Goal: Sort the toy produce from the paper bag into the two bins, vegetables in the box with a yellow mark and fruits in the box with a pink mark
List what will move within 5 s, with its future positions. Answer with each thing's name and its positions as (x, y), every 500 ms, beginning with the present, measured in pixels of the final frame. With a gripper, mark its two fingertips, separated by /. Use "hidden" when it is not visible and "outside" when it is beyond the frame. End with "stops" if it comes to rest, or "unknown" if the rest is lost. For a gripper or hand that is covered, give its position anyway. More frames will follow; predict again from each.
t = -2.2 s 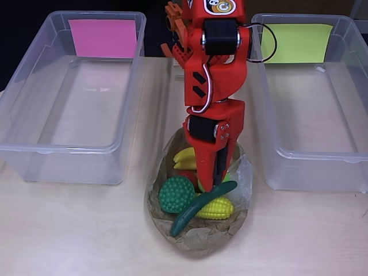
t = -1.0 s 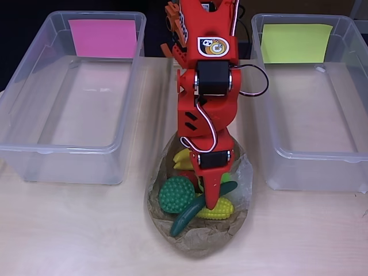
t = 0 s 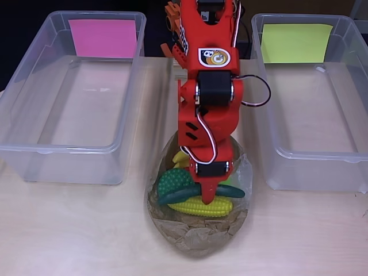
dark green toy cucumber: (201, 191) (258, 136) (306, 91) (317, 90) (325, 90) (329, 90) stops
bumpy green toy broccoli: (175, 186) (176, 190) (176, 193) (176, 193) (176, 193) (176, 193) (178, 191) (181, 188) (208, 163) (276, 99) (318, 59)
red toy strawberry: (189, 177) (189, 179) (189, 181) (189, 181) (189, 181) (189, 181) hidden hidden hidden (182, 181) (182, 181)
yellow toy corn cob: (200, 205) (201, 205) (202, 205) (202, 205) (202, 205) (202, 205) (205, 205) (209, 206) (210, 207) (206, 208) (206, 208)
gripper: (204, 192)/(205, 195) (253, 154)/(253, 157) (316, 88)/(314, 90) (319, 61)/(303, 66) (347, 79)/(336, 89) (233, 159)/(217, 175) (213, 178)/(181, 191) (195, 192)/(169, 202) (195, 187)/(190, 190) (294, 93)/(290, 95) (321, 68)/(314, 69)

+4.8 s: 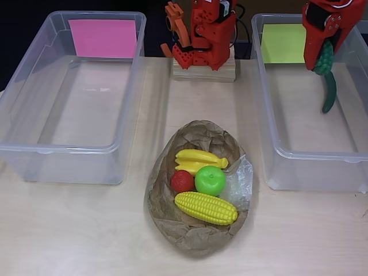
bumpy green toy broccoli: (321, 57) (303, 64) (271, 75) hidden (271, 75) stops
green toy apple: (210, 181) (210, 181) (210, 181) (210, 181) (210, 181) (210, 182) (207, 183) (208, 180) (227, 179) (166, 125) (136, 100)
red toy strawberry: (182, 181) (182, 181) (182, 181) (182, 181) (182, 181) (182, 181) (178, 180) (177, 175) (181, 180) stops
gripper: (322, 66)/(317, 68) (324, 67)/(303, 71) (345, 76)/(327, 88) (262, 140)/(250, 154) (231, 174)/(205, 184) (230, 175)/(205, 183) (229, 185)/(204, 193) (225, 181)/(204, 187) (226, 176)/(214, 190) (180, 139)/(167, 150) (109, 64)/(86, 63)

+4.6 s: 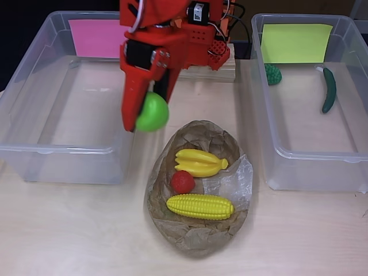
green toy apple: (150, 112) (133, 97) (116, 81) (121, 67) (129, 61) (132, 59) stops
yellow toy banana bunch: (200, 163) (200, 163) (200, 163) (200, 163) (200, 163) (200, 163) (201, 162) (202, 162) (163, 123) (115, 75) (94, 51)
gripper: (160, 123)/(143, 132) (109, 57)/(87, 56) (117, 54)/(83, 55) (105, 44)/(54, 40) (183, 116)/(163, 140) (209, 139)/(198, 159) (212, 152)/(198, 169) (206, 157)/(201, 163) (203, 145)/(201, 147) (127, 74)/(123, 74) (108, 61)/(100, 56)

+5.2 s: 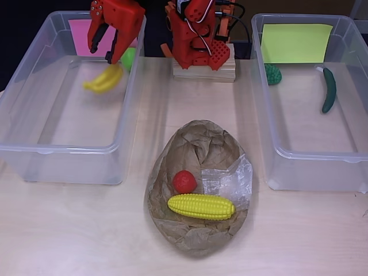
red toy strawberry: (185, 182) (185, 182) (185, 182) (185, 182) (188, 184) (194, 175) (198, 159) (122, 82) (90, 62) (88, 75) (94, 89)
gripper: (110, 64)/(97, 55) (103, 57)/(75, 44) (158, 107)/(135, 107) (202, 160)/(187, 171) (201, 180)/(183, 193) (194, 179)/(181, 188) (202, 160)/(192, 167) (135, 87)/(121, 87) (102, 65)/(90, 62) (102, 81)/(85, 78) (100, 84)/(67, 79)

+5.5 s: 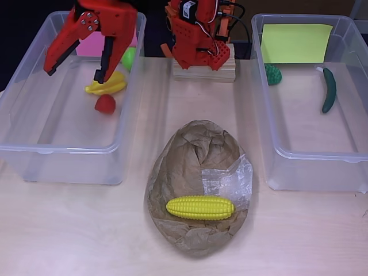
red toy strawberry: (105, 104) (107, 102) (108, 103) (109, 105) (111, 107) (116, 109) stops
yellow toy corn cob: (200, 208) (200, 208) (201, 204) (202, 199) (205, 187) (230, 126) (265, 76) (299, 73) (298, 84) (296, 94) (296, 95)
gripper: (101, 82)/(58, 79) (195, 144)/(181, 164) (212, 180)/(201, 210) (211, 195)/(201, 220) (210, 184)/(205, 195) (222, 126)/(214, 134) (284, 65)/(272, 69) (317, 70)/(305, 71) (312, 88)/(295, 90) (316, 82)/(293, 86) (313, 84)/(313, 84)

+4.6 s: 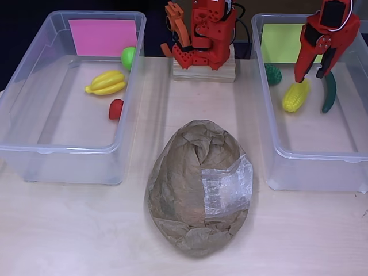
gripper: (320, 80)/(305, 83) (312, 88)/(312, 88) (227, 117)/(227, 117) (190, 114)/(190, 114) (192, 113)/(192, 113) (205, 117)/(205, 117) (208, 109)/(208, 109) stops

